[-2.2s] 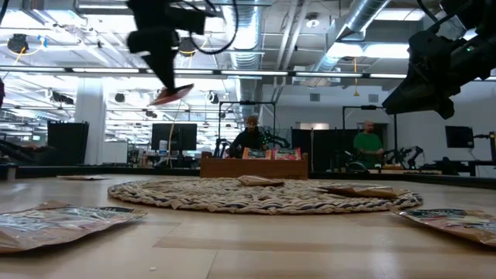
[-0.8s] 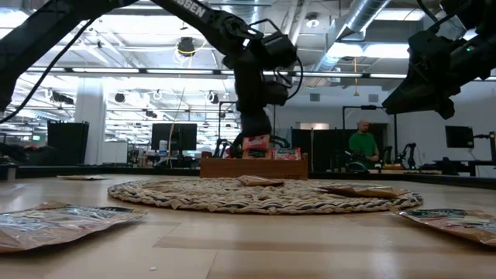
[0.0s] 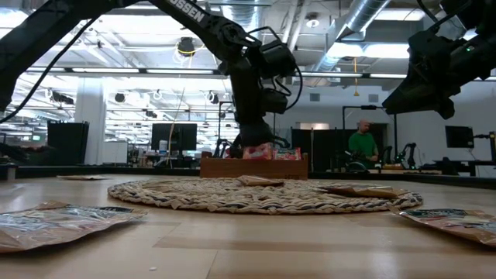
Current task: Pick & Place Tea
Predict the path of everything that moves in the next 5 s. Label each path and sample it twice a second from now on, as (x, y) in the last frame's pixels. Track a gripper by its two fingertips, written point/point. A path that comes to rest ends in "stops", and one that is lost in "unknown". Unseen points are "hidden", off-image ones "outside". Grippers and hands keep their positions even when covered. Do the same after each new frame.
red tea packet: (258, 153) (256, 157) (255, 160) stops
robot's left gripper: (256, 142)/(256, 142) (255, 141)/(255, 141) (252, 152)/(252, 152) (255, 151)/(255, 151) (255, 150)/(255, 150) (257, 148)/(257, 148) (258, 148)/(258, 148) (256, 146)/(256, 147) (255, 142)/(255, 147) (252, 101)/(253, 109) (204, 63)/(208, 63)

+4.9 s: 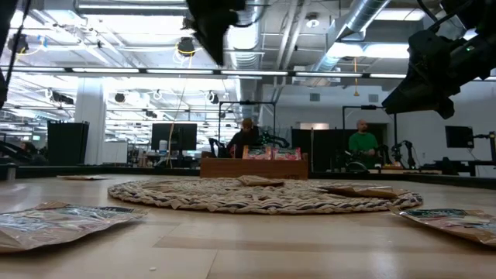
robot's left gripper: (220, 65)/(223, 67) (163, 71)/(164, 72) (119, 133)/(120, 135) (111, 151)/(112, 152) (110, 148)/(110, 150) (114, 152)/(113, 152) (112, 151)/(115, 148) (108, 152)/(109, 150) (98, 170)/(102, 169) (99, 168)/(98, 168) (95, 183)/(93, 183)

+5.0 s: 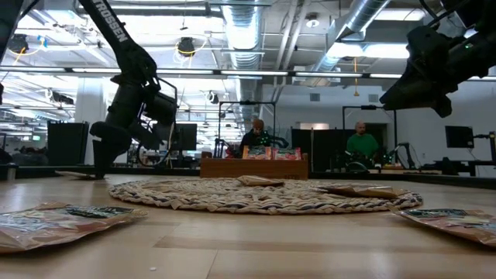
tan tea packet: (81, 175) (84, 174) (89, 173) (120, 168) (160, 130) (200, 114) (220, 129) (228, 149) (226, 155) (224, 160) (224, 160)
robot's left gripper: (95, 183)/(93, 183) (99, 185)/(99, 185) (100, 185)/(100, 185) (123, 163)/(123, 163) (164, 123)/(164, 123) (213, 85)/(213, 85) (234, 118)/(234, 118) (235, 133)/(235, 133) (231, 139)/(231, 139) (230, 142)/(230, 142) (231, 144)/(231, 144)

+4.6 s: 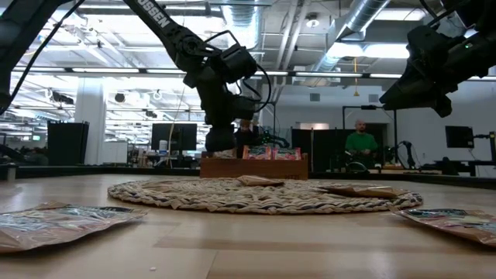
robot's left gripper: (230, 142)/(230, 142) (231, 144)/(231, 144) (232, 144)/(232, 144) (231, 141)/(230, 147) (225, 93)/(226, 100) (168, 85)/(171, 84) (123, 142)/(126, 141) (112, 157)/(115, 157) (112, 157)/(115, 157) (113, 156)/(116, 157) (118, 155)/(121, 156)
robot's right gripper: (380, 102)/(383, 108) (380, 102)/(383, 108) (380, 102)/(383, 108) (380, 102)/(383, 108) (380, 101)/(383, 108) (364, 66)/(364, 73) (349, 70)/(345, 77) (322, 92)/(317, 97) (370, 151)/(357, 158) (359, 165)/(344, 169) (365, 184)/(349, 184)

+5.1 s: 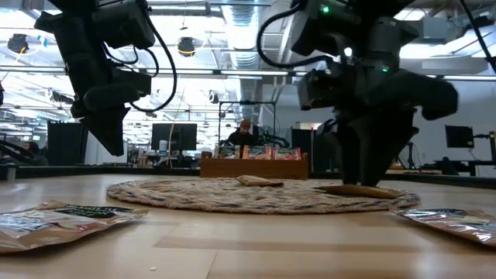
tan tea packet with dark label: (360, 191) (359, 190) (359, 189) (359, 188) (315, 156) (268, 103) (244, 84) (234, 78) (231, 76) stops
robot's left gripper: (118, 155)/(121, 156) (119, 155)/(121, 156) (119, 155)/(121, 156) (123, 154)/(125, 155) (140, 138)/(142, 136) (191, 77)/(193, 71) (216, 51)/(220, 45) (218, 52)/(221, 45) (217, 58)/(223, 47) (226, 63)/(232, 53) (229, 60)/(233, 53)
robot's right gripper: (367, 193)/(350, 193) (357, 194)/(345, 194) (355, 194)/(350, 194) (359, 194)/(359, 194) (325, 140)/(325, 140) (281, 89)/(281, 89) (259, 71)/(259, 71) (252, 70)/(252, 70) (247, 67)/(247, 67) stops

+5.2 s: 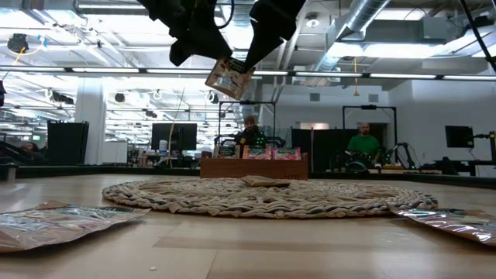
tan tea packet with dark label: (230, 77) (231, 76) (230, 78) (228, 80) (227, 83) (226, 93) (229, 106) (234, 129) (229, 139) (225, 149) (225, 149)
robot's left gripper: (230, 58)/(232, 55) (230, 57)/(230, 57) (229, 58)/(229, 58) (228, 60)/(228, 60) (225, 65)/(225, 65) (228, 69)/(228, 69) (221, 90)/(221, 90) (228, 114)/(228, 114) (225, 126)/(225, 126) (221, 133)/(221, 133) (222, 133)/(222, 133)
robot's right gripper: (247, 67)/(247, 67) (246, 67)/(246, 67) (245, 66)/(245, 66) (245, 66)/(245, 66) (258, 76)/(259, 72) (298, 84)/(296, 81) (327, 46)/(327, 47) (344, 36)/(345, 40) (348, 28)/(349, 35) (349, 28)/(350, 36) (346, 22)/(348, 30)

